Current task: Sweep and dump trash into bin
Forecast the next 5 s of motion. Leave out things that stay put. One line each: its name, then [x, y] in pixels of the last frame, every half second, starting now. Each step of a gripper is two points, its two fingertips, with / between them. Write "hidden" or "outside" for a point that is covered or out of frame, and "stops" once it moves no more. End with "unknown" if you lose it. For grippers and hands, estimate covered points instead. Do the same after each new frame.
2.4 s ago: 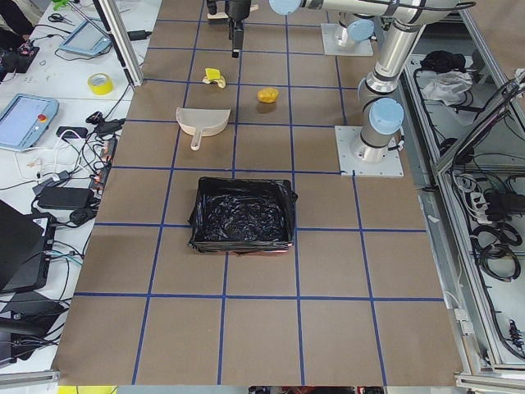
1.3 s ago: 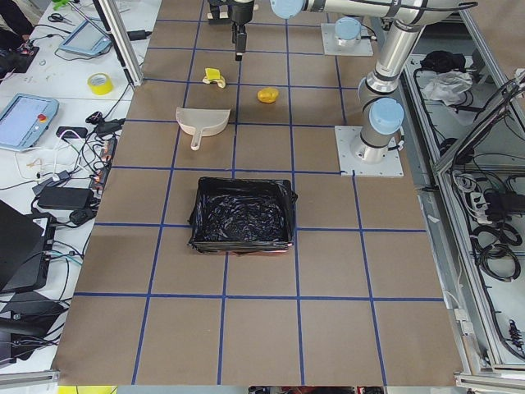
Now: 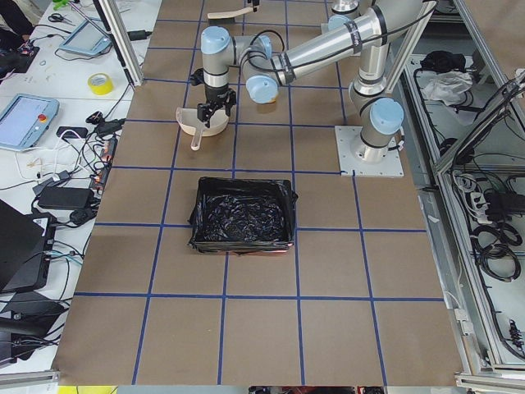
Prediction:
hand brush with black bristles: [228, 16] [228, 16] [228, 16] [228, 17] [228, 18] [223, 13] [223, 28] [223, 43] [224, 56] [226, 66] [226, 76]
robot's left gripper: [208, 128]/[227, 117] [196, 139]/[219, 138] [188, 138]/[210, 141] [188, 141]/[210, 143] [188, 142]/[208, 143] [194, 141]/[202, 142] stops
robot's right gripper: [254, 14]/[249, 6] [251, 15]/[247, 7] [251, 16]/[247, 10] [250, 15]/[247, 12] [249, 14]/[247, 12] [244, 11]/[243, 8] [242, 21]/[242, 18] [243, 38]/[243, 35] [249, 59]/[249, 56] [250, 69]/[250, 65] [246, 78]/[247, 75]

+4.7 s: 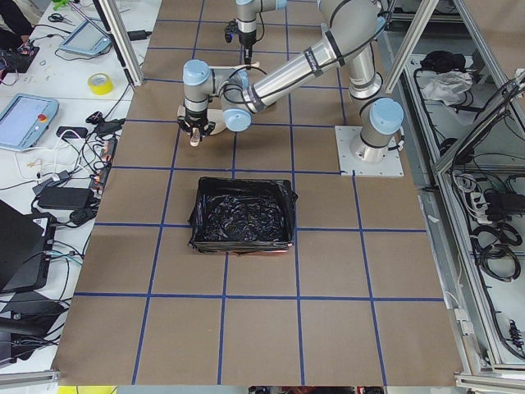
beige dustpan: [202, 120] [202, 120] [202, 120] [202, 119] [202, 119] [205, 118] [212, 117] [220, 116] [229, 116] [246, 115] [254, 115]
hand brush with black bristles: [227, 71] [225, 81] [223, 90] [221, 98] [223, 105] [229, 102] [244, 85] [258, 68] [272, 54] [281, 60] [283, 68]
yellow sponge piece: hidden hidden hidden [212, 103] hidden hidden hidden hidden [211, 104] [229, 105] [237, 105]
robot's left gripper: [193, 138]/[201, 140] [192, 138]/[200, 139] [192, 137]/[200, 139] [192, 137]/[200, 138] [192, 136]/[200, 137] [192, 135]/[200, 137] [192, 135]/[200, 137] [195, 133]/[203, 134] [220, 131]/[228, 132] [241, 130]/[248, 131] [247, 129]/[255, 130]
robot's right gripper: [248, 72]/[249, 68] [244, 84]/[245, 81] [242, 93]/[244, 89] [240, 101]/[242, 98] [242, 107]/[245, 104] [246, 108]/[248, 105] [250, 86]/[251, 82] [272, 64]/[273, 60] [296, 55]/[297, 51] [309, 63]/[309, 59] [306, 73]/[306, 69]

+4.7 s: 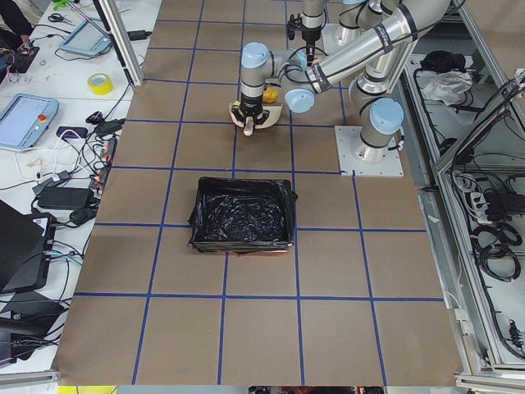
beige dustpan: [254, 115] [255, 116] [255, 117] [253, 117] [251, 117] [250, 117] [249, 117] [248, 116] [244, 114] [233, 115] [230, 135]
hand brush with black bristles: [285, 62] [281, 75] [276, 87] [272, 93] [269, 98] [268, 105] [269, 105] [268, 95] [261, 77] [241, 53] [228, 36]
yellow sponge piece: [237, 105] [238, 105] [239, 106] [237, 106] [235, 107] [234, 109] [234, 109] [233, 108] [228, 107] [217, 111] [214, 132]
pale curved food scrap: hidden hidden hidden hidden hidden hidden hidden hidden hidden [218, 108] [222, 128]
orange potato-shaped item: [267, 95] [267, 97] [267, 98] [264, 103] [262, 108] [260, 113] [260, 113] [259, 113] [256, 112] [249, 111] [248, 130]
robot's left gripper: [246, 129]/[253, 130] [247, 130]/[255, 131] [246, 133]/[254, 134] [244, 132]/[252, 134] [242, 132]/[249, 134] [241, 132]/[249, 134] [241, 132]/[249, 134] [241, 132]/[249, 134] [236, 130]/[243, 132] [225, 133]/[233, 134] [229, 156]/[239, 156]
robot's right gripper: [309, 68]/[309, 64] [304, 77]/[304, 73] [297, 87]/[297, 83] [293, 91]/[294, 88] [293, 101]/[294, 97] [291, 106]/[292, 102] [293, 106]/[294, 102] [291, 98]/[291, 94] [287, 78]/[288, 74] [268, 53]/[267, 49] [247, 27]/[246, 24]

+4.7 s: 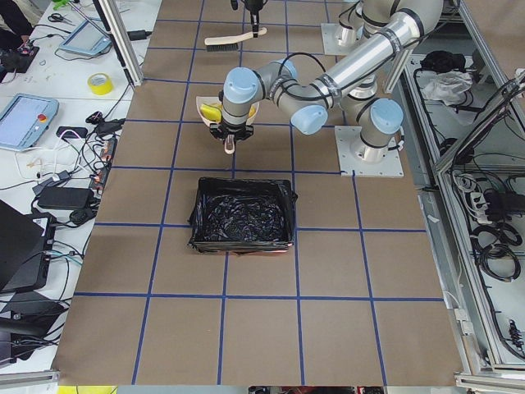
beige dustpan: [227, 116] [233, 155] [239, 193] [244, 223] [235, 225] [201, 199] [189, 168] [188, 134] [190, 117] [196, 120] [200, 121]
hand brush with black bristles: [231, 41] [226, 30] [222, 19] [217, 11] [213, 7] [213, 7] [215, 8] [218, 9] [221, 11] [225, 14] [227, 16]
yellow sponge piece: [211, 112] [218, 151] [225, 190] [227, 215] [224, 220] [219, 216] stops
pale curved food scrap: [218, 108] [226, 148] [233, 187] [239, 213] [241, 217] [243, 212] stops
orange potato-shaped item: [245, 111] [250, 148] [256, 185] [264, 207] [271, 210] stops
robot's left gripper: [224, 142]/[233, 142] [238, 177]/[247, 176] [253, 219]/[264, 218] [252, 251]/[265, 251] [232, 248]/[246, 249] [185, 204]/[199, 208] [157, 136]/[168, 142] [169, 131]/[179, 134] [178, 141]/[186, 143] [186, 142]/[194, 143] [188, 139]/[196, 141]
robot's right gripper: [256, 40]/[255, 36] [242, 17]/[242, 14] [242, 11]/[242, 7] [241, 7]/[240, 4] [237, 4]/[237, 1] [237, 4]/[237, 1] [237, 4]/[236, 2] [236, 8]/[236, 5] [241, 10]/[241, 7] [244, 13]/[244, 10] [247, 16]/[247, 13]

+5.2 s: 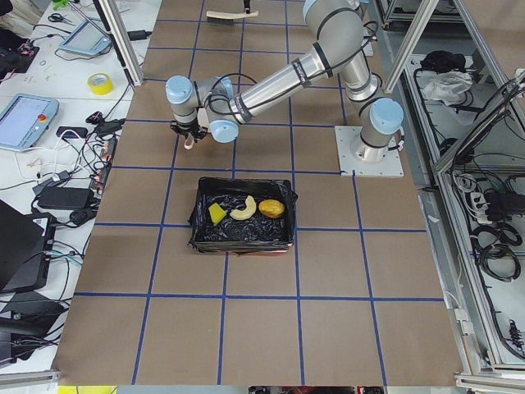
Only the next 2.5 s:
robot's left gripper: [188, 139]/[196, 141] [189, 139]/[197, 141] [184, 133]/[201, 135] [197, 110]/[215, 104] [220, 82]/[239, 70] [241, 67]/[247, 51]
robot's right gripper: [248, 16]/[248, 13] [245, 13]/[246, 5] outside outside outside outside

